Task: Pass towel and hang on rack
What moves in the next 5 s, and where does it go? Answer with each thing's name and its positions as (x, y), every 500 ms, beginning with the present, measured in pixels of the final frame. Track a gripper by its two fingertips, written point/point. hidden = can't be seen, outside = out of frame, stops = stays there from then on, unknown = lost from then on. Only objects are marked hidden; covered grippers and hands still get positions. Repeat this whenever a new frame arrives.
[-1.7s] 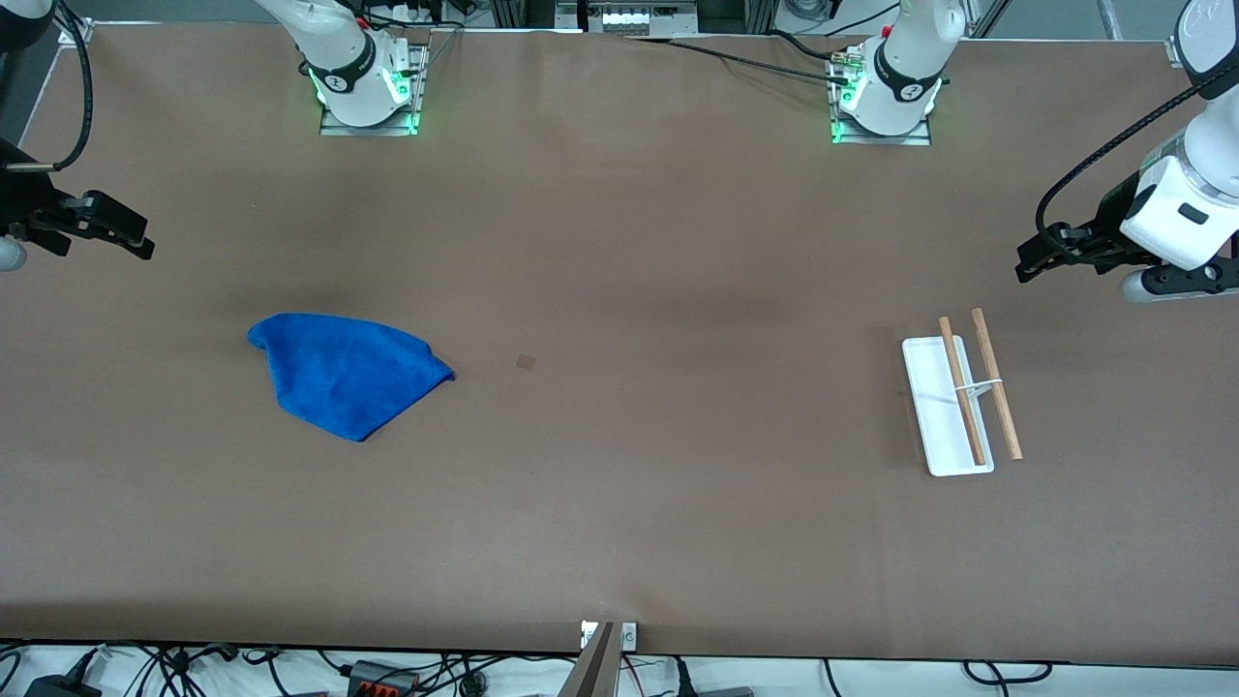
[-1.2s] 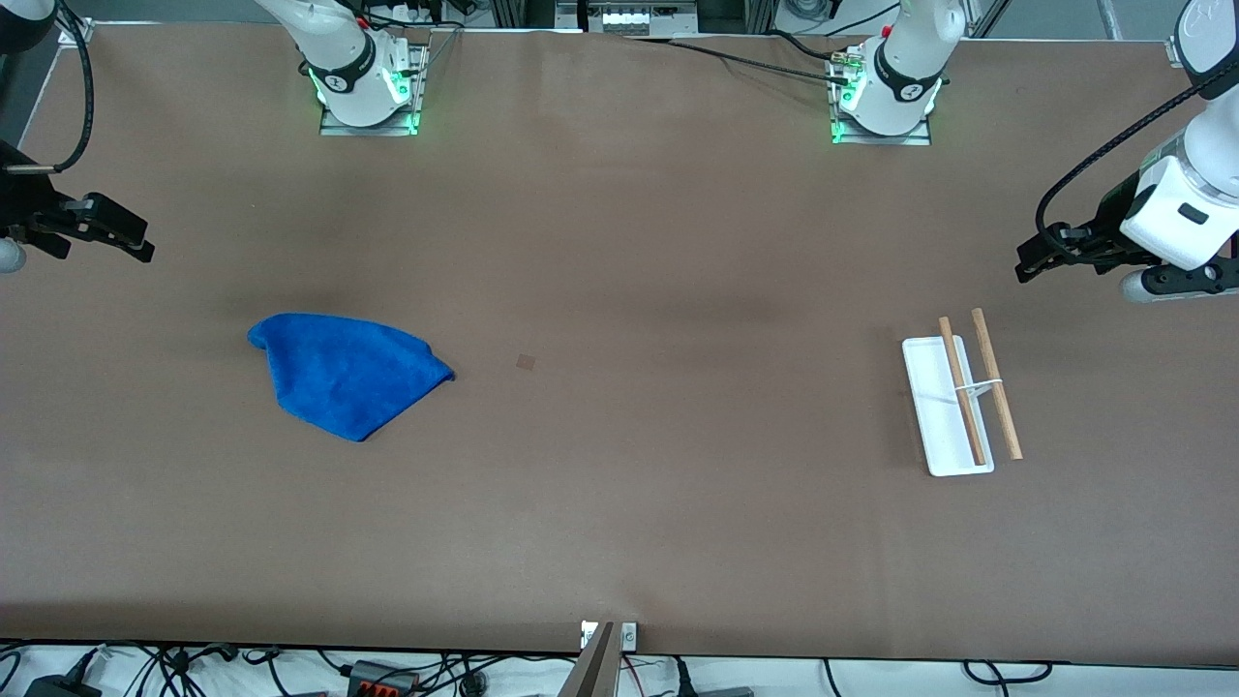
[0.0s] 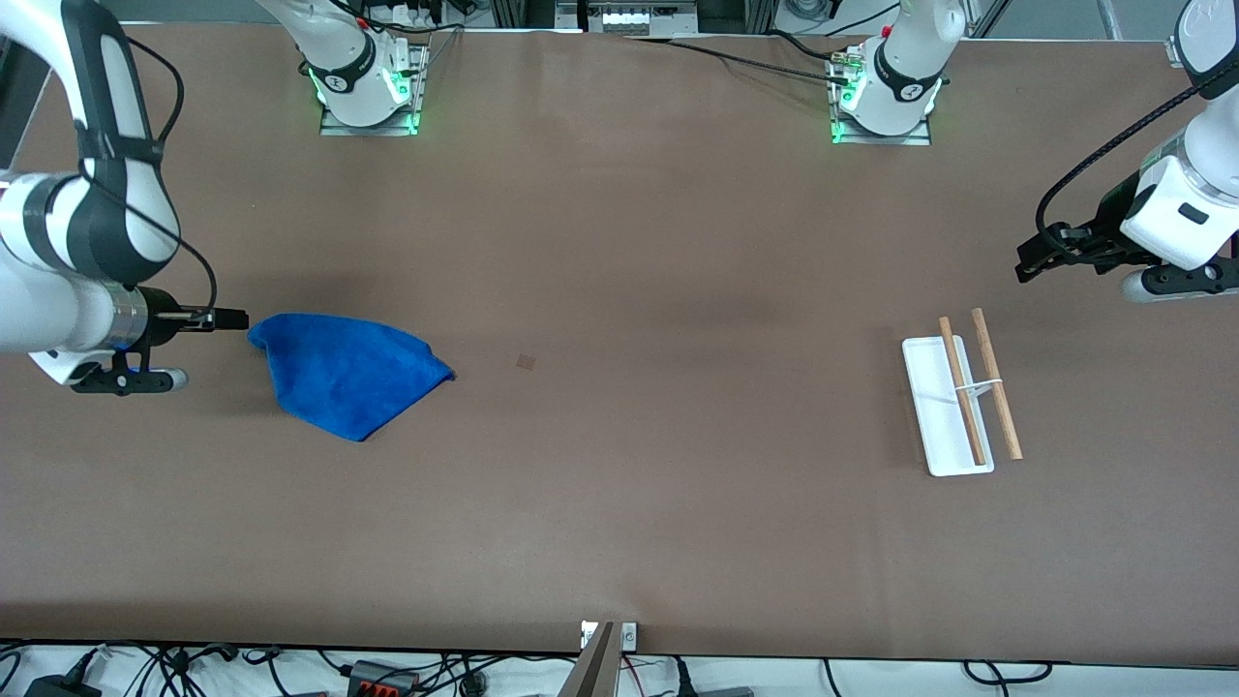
blue towel: (348, 370) (348, 370) (348, 370) (348, 370) (348, 370) (348, 370) (348, 370) (348, 372) (340, 373) (503, 345) (639, 318)
robot's right gripper: (184, 321)/(242, 321) (212, 331)/(257, 316) (226, 344)/(255, 310) (244, 351)/(258, 317) (248, 351)/(257, 323) (250, 349)/(257, 324) (255, 338)/(256, 335) (245, 346)/(245, 345) (281, 320)/(281, 319) (470, 280)/(471, 279) (643, 236)/(644, 235)

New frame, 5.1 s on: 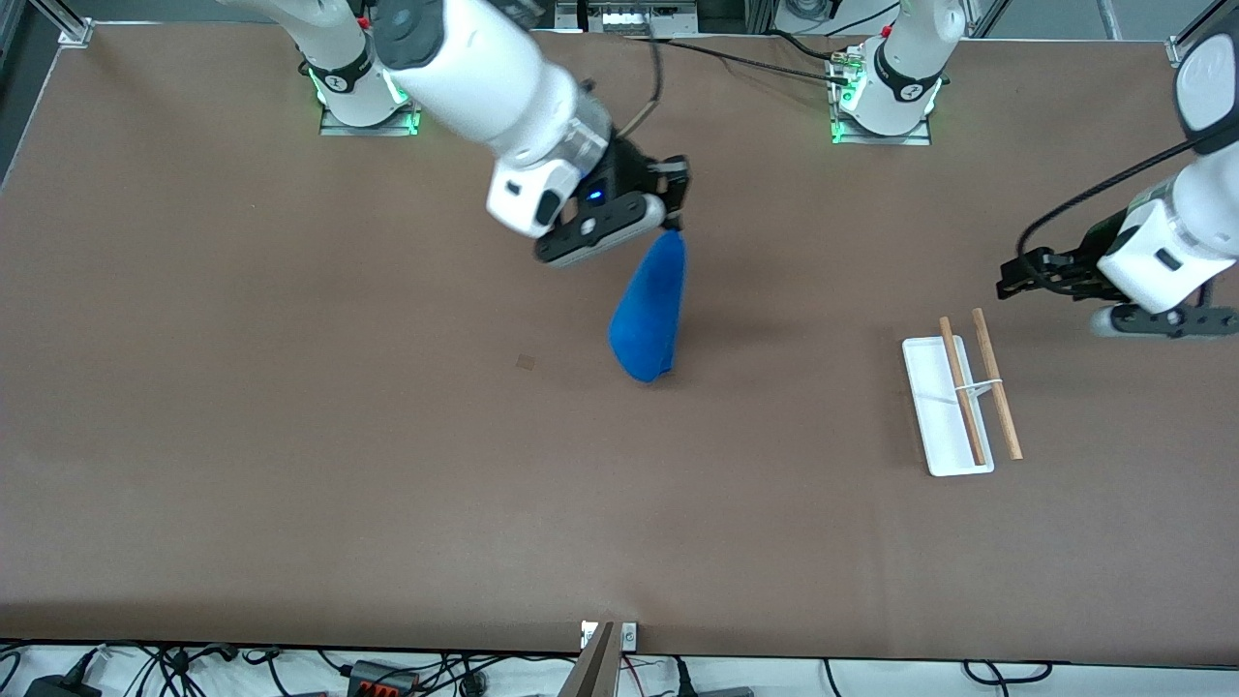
blue towel: (650, 314) (734, 279) (703, 273) (707, 277) (712, 281) (716, 285) (699, 285) (697, 285) (698, 283) (708, 291) (725, 326)
robot's left gripper: (1000, 292)/(1069, 294) (952, 301)/(1002, 338) (887, 326)/(916, 381) (845, 314)/(858, 370) (794, 299)/(802, 353) (752, 300)/(757, 350) (730, 303)/(733, 345) (709, 303)/(711, 328) (708, 314)/(708, 319) (712, 323)/(712, 325) (761, 351)/(761, 352)
robot's right gripper: (675, 227)/(676, 227) (729, 204)/(731, 204) (739, 193)/(740, 193) (737, 195)/(739, 195) (734, 200)/(735, 200) (731, 204)/(732, 203) (729, 206)/(730, 206) (729, 206)/(730, 206) (730, 205)/(731, 205) (729, 206)/(731, 205) (673, 243)/(714, 230)

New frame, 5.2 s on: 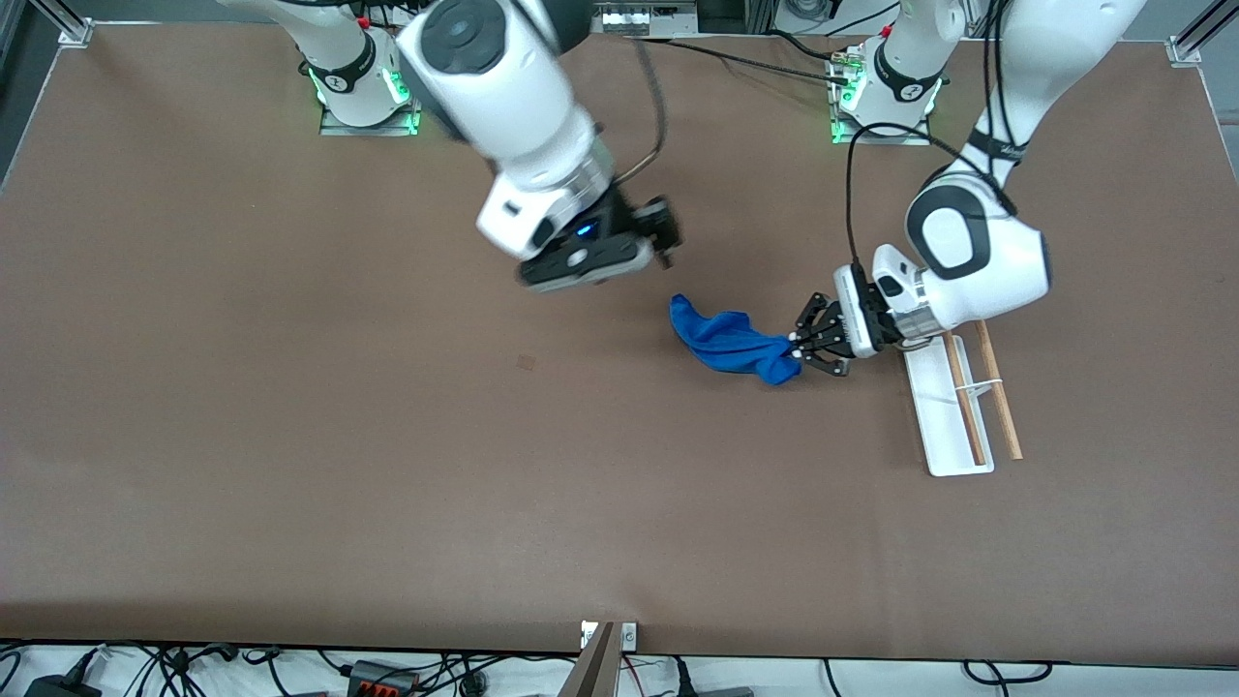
blue towel: (732, 345) (813, 356) (860, 359) (907, 361) (953, 364) (960, 370) (967, 375) stops
robot's left gripper: (778, 352)/(779, 353) (856, 331)/(856, 332) (933, 306)/(934, 307) (947, 316)/(948, 316) (1014, 336)/(1015, 336) (1035, 348)/(1036, 348) (1052, 367)/(1052, 368) (1051, 381)/(1052, 382) (1048, 384)/(1050, 385) (1037, 378)/(1058, 395) (1047, 369)/(1084, 400)
robot's right gripper: (600, 279)/(661, 266) (427, 332)/(498, 333) (310, 351)/(379, 365) (194, 358)/(267, 367) (57, 315)/(137, 322) (32, 297)/(115, 302) (57, 264)/(137, 269) (70, 249)/(149, 253) (54, 248)/(135, 252) stops

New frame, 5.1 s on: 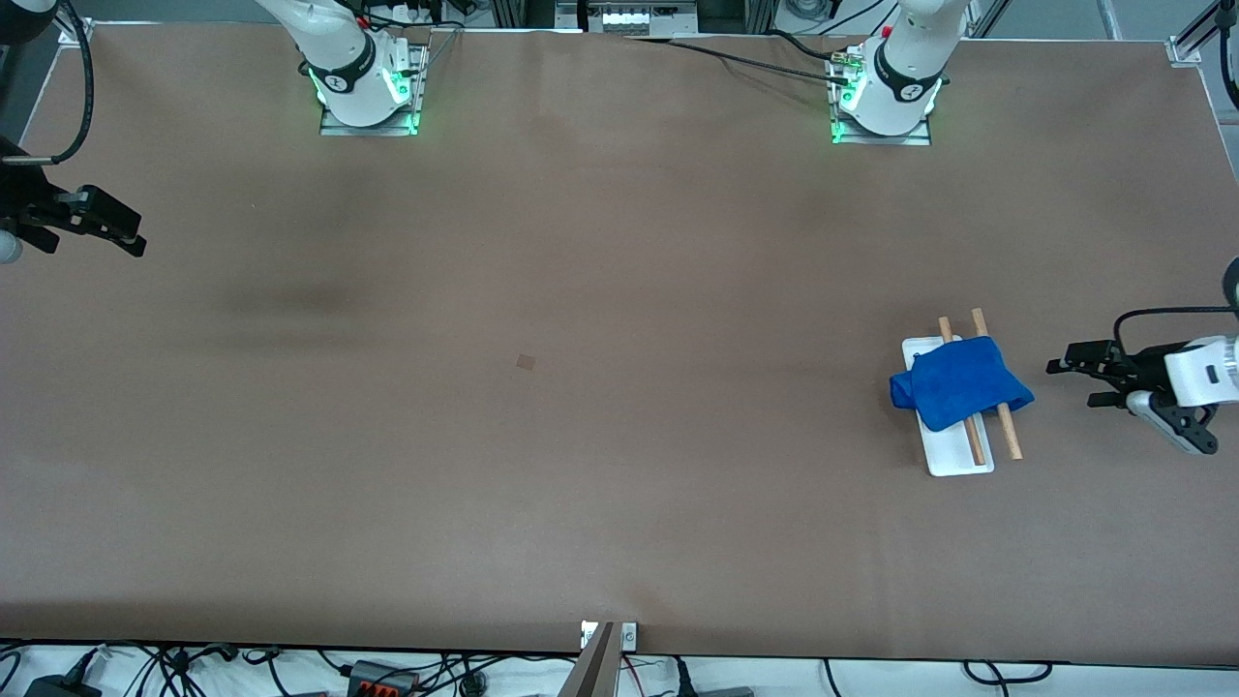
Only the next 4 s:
robot's left gripper: (1049, 369)/(1087, 400) (1070, 351)/(1111, 383) (1084, 323)/(1133, 358) (1065, 294)/(1120, 330) (1041, 282)/(1101, 313) (990, 274)/(1066, 286) (997, 261)/(1068, 257) stops
robot's right gripper: (57, 246)/(138, 250) (57, 246)/(138, 249) (62, 245)/(143, 248) (76, 247)/(155, 250) (89, 250)/(165, 251) (84, 246)/(161, 248) stops

